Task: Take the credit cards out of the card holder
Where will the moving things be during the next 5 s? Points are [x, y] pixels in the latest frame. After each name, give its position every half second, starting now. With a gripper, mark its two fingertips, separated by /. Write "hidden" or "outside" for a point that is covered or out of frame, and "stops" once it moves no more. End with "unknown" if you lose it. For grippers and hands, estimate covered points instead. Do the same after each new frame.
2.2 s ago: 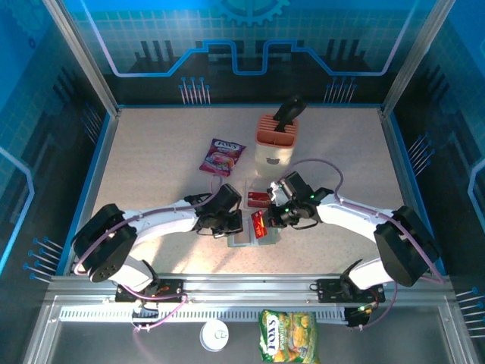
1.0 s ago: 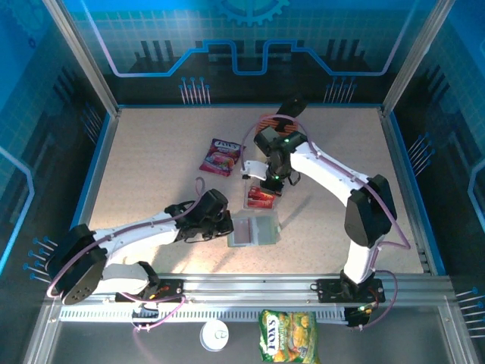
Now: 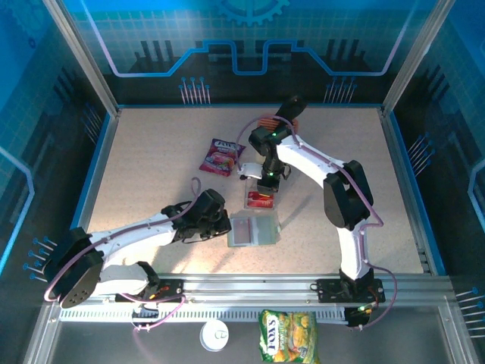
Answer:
robot's right gripper: [265, 194]/[265, 192] [266, 194]/[267, 192] [256, 207]/[258, 205] [252, 219]/[255, 218] [251, 229]/[255, 229] [244, 232]/[249, 233] [238, 231]/[243, 231] [238, 231]/[243, 231] [239, 234]/[245, 234] [244, 234]/[250, 234] [246, 235]/[252, 235]

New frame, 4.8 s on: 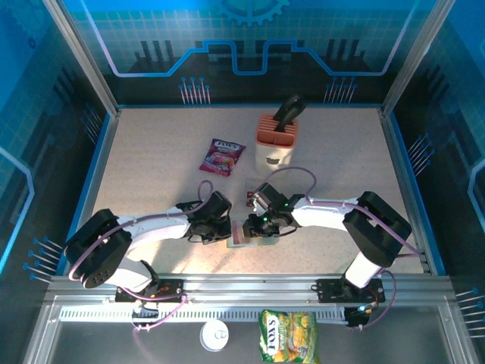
robot's left gripper: [226, 235]/[226, 235] [231, 228]/[233, 228] [236, 232]/[240, 230] [239, 232]/[241, 231] [240, 231]/[242, 230] [240, 230]/[244, 228] [242, 228]/[246, 226] [253, 221]/[258, 219] [259, 225]/[264, 222] [256, 222]/[260, 220] [239, 225]/[241, 224]
robot's right gripper: [246, 235]/[252, 235] [247, 235]/[252, 235] [247, 234]/[252, 235] [247, 234]/[252, 235] [248, 234]/[252, 234] [249, 233]/[253, 233] [253, 225]/[257, 226] [266, 215]/[271, 216] [272, 220]/[277, 221] [269, 224]/[273, 225] [253, 226]/[258, 227]

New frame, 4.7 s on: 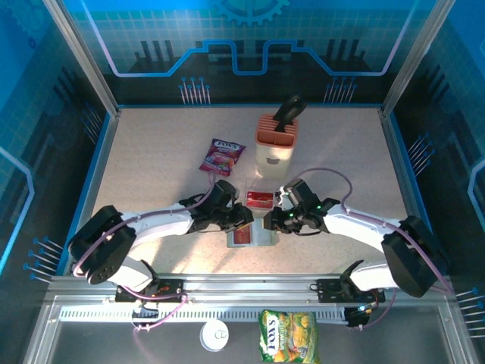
robot's left gripper: [249, 222]/[252, 220] [236, 228]/[236, 228] [234, 232]/[234, 232] [234, 233]/[234, 233] stops
robot's right gripper: [264, 226]/[269, 227] [250, 226]/[255, 227] [247, 229]/[251, 229] [245, 229]/[250, 229] [245, 231]/[250, 232] [244, 231]/[246, 231] [244, 230]/[248, 231] [247, 231]/[252, 232] [247, 230]/[251, 231] stops

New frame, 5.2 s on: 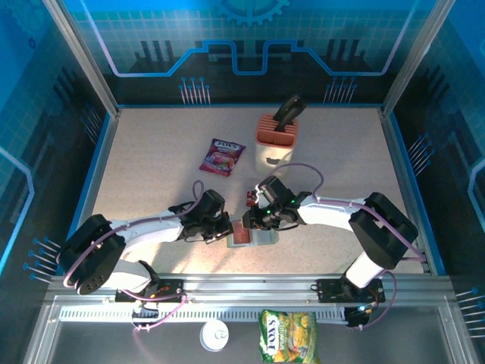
red credit card with gold print: [242, 232] [242, 232] [243, 232] [246, 231] [246, 231] [246, 231] [246, 231] [246, 231] [246, 231] [247, 231] [256, 228]
robot's right gripper: [244, 226]/[248, 226] [245, 230]/[249, 230] [244, 230]/[248, 231] [249, 230]/[254, 231] [248, 229]/[252, 230] [246, 229]/[251, 229] [249, 227]/[254, 228] [252, 230]/[257, 231] [250, 232]/[254, 233] [251, 232]/[253, 233] [261, 229]/[261, 229]

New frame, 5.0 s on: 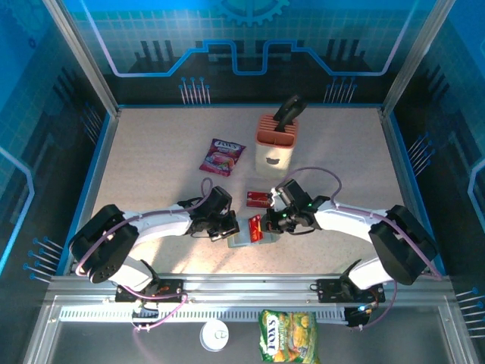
red credit card with gold print: [256, 228] [266, 213] [268, 197] [263, 191] [261, 193] [260, 196] [260, 197] [260, 197] [260, 197] hidden hidden
robot's left gripper: [237, 232]/[237, 232] [237, 231]/[237, 231] [236, 228]/[236, 228] [233, 226]/[233, 226] [227, 228]/[227, 228] [226, 228]/[226, 228] [227, 230]/[227, 230] stops
robot's right gripper: [261, 229]/[261, 229] [271, 213]/[271, 213] [275, 197]/[275, 197] [268, 187]/[268, 187] [264, 189]/[264, 189] [264, 193]/[264, 191] [267, 196]/[268, 193] [260, 218]/[262, 215] [250, 222]/[253, 221] [243, 230]/[248, 230] [242, 232]/[248, 232]

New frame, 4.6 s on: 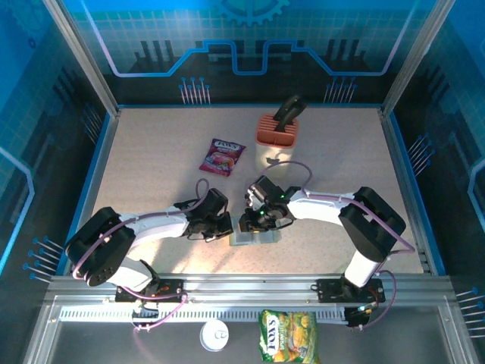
robot's left gripper: [230, 232]/[230, 232] [230, 232]/[230, 232] [229, 232]/[229, 232] [230, 225]/[231, 225] [236, 228]/[240, 227] [240, 230]/[244, 229] [244, 230]/[245, 229] [248, 226]/[250, 225] [260, 223]/[262, 222] [268, 221]/[272, 219] [267, 220]/[270, 219]
robot's right gripper: [242, 230]/[248, 230] [243, 232]/[249, 232] [247, 232]/[253, 232] [248, 234]/[254, 233] [250, 234]/[255, 234] [250, 233]/[255, 234] [250, 233]/[255, 233] [254, 225]/[259, 225] [271, 215]/[276, 216] [278, 217]/[283, 217] [278, 220]/[283, 221]

